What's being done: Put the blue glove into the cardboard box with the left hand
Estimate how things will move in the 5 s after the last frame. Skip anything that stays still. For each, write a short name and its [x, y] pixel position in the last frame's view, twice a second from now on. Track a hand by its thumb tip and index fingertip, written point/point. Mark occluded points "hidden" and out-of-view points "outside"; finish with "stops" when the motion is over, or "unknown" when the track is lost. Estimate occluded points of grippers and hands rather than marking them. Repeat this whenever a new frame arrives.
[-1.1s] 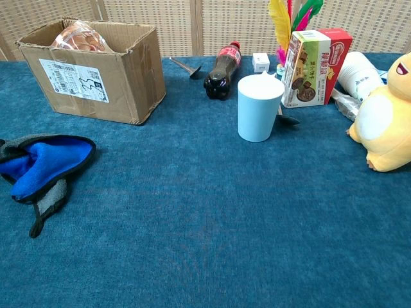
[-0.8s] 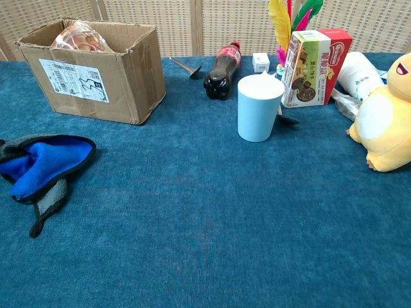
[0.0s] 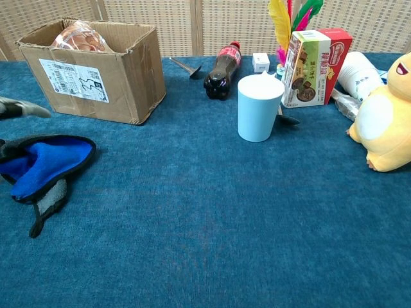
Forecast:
blue and gray glove: [44, 170] [34, 174] [18, 36] [62, 3] [61, 7] [49, 12] [41, 16] [44, 21] [63, 30] [71, 29] [73, 30]
left robot hand: [1, 144]/[49, 115] [19, 178]/[56, 143] outside outside outside outside outside [35, 9]/[55, 1] [53, 35]/[62, 5] outside outside

